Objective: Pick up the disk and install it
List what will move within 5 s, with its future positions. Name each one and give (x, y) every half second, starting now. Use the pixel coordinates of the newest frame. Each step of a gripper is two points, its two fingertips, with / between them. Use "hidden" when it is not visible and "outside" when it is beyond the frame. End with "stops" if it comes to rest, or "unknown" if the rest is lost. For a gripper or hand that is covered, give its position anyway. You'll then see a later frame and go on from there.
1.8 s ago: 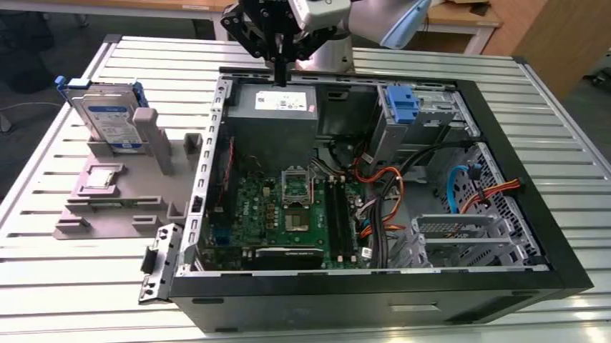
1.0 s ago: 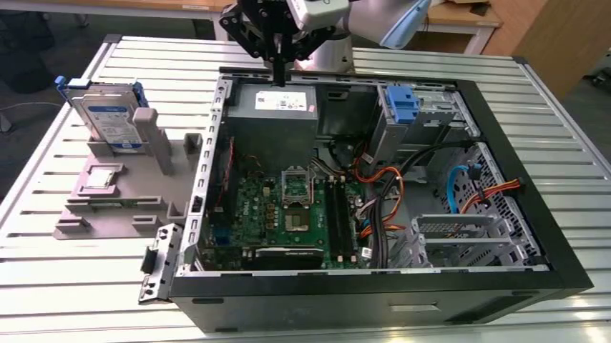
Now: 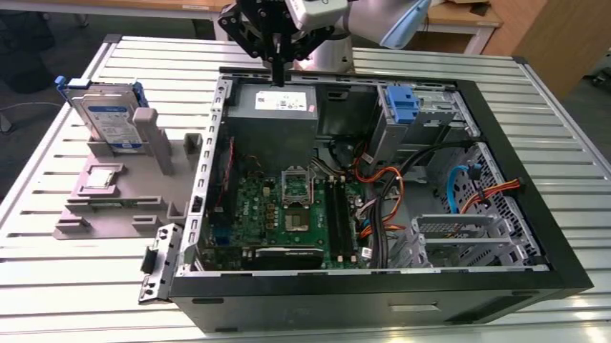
gripper: (280, 83)/(280, 83) (278, 83)/(278, 83) (277, 84)/(277, 84) (275, 84)/(275, 84) (274, 84)/(274, 84) (272, 84)/(272, 84) (272, 84)/(272, 84) (271, 84)/(271, 84) stops

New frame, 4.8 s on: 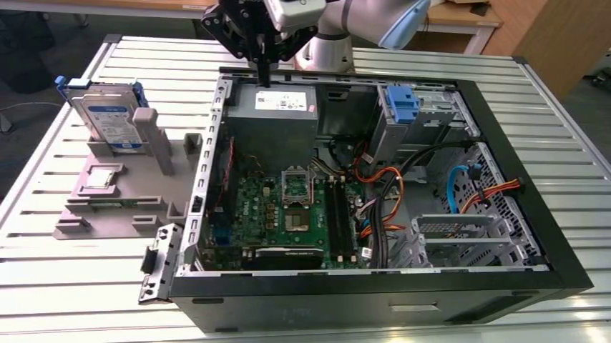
gripper: (267, 84)/(267, 84) (266, 84)/(266, 84) (264, 84)/(264, 84) (262, 85)/(262, 85) (260, 85)/(260, 85) (258, 85)/(258, 85) (256, 85)/(256, 85) (255, 85)/(255, 85) (252, 85)/(252, 85) (247, 85)/(247, 85) (243, 85)/(243, 85)

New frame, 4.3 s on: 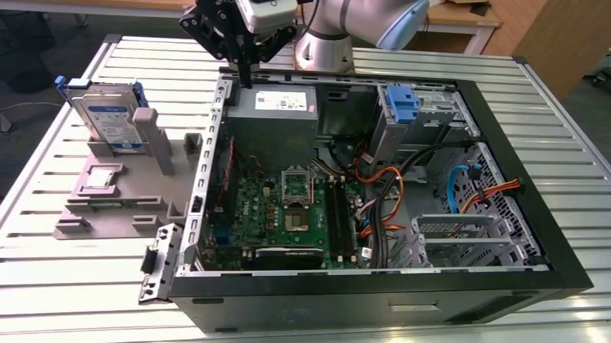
gripper: (249, 85)/(249, 85) (245, 85)/(244, 85) (241, 85)/(241, 85) (238, 86)/(238, 86) (235, 86)/(235, 86) (232, 86)/(232, 86) (230, 86)/(230, 86) (228, 86)/(228, 86) (223, 86)/(223, 86) (219, 86)/(219, 86) (217, 86)/(217, 86)

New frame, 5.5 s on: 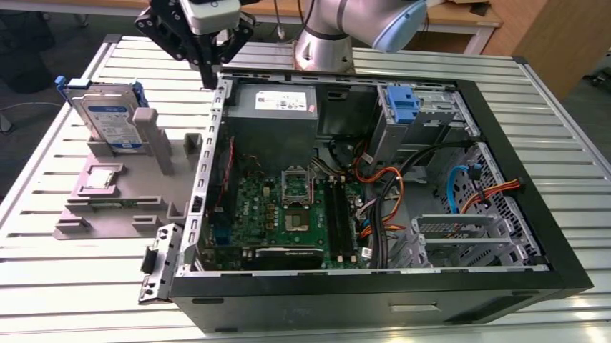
gripper: (214, 86)/(214, 86) (211, 87)/(211, 87) (207, 87)/(207, 87) (202, 87)/(202, 87) (198, 87)/(197, 87) (194, 87)/(194, 87) (190, 88)/(190, 88) (187, 88)/(187, 88) (183, 88)/(183, 88) (180, 88)/(180, 88) (177, 88)/(177, 88)

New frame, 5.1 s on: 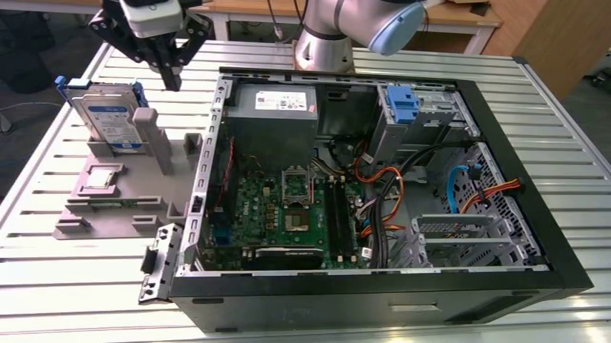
gripper: (177, 88)/(177, 88) (175, 88)/(175, 88) (172, 87)/(172, 87) (169, 86)/(169, 86) (166, 85)/(166, 85) (164, 84)/(164, 84) (161, 83)/(161, 83) (159, 83)/(158, 82) (156, 82)/(156, 82) (153, 81)/(152, 81) (149, 80)/(149, 80)

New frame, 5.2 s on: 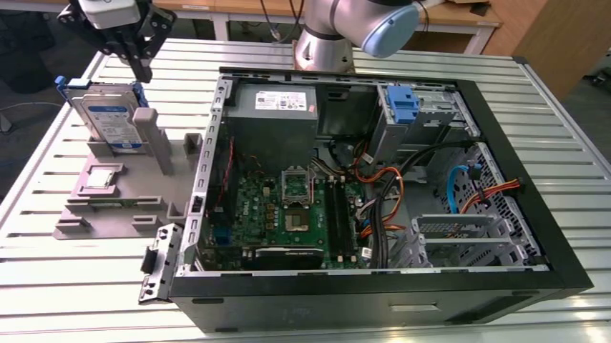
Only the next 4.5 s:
gripper: (148, 80)/(147, 80) (144, 80)/(144, 80) (140, 80)/(140, 80) (136, 79)/(136, 79) (132, 79)/(132, 79) (127, 79)/(127, 79) (126, 79)/(126, 79) (124, 79)/(124, 79) (121, 80)/(121, 80) (117, 80)/(117, 80)

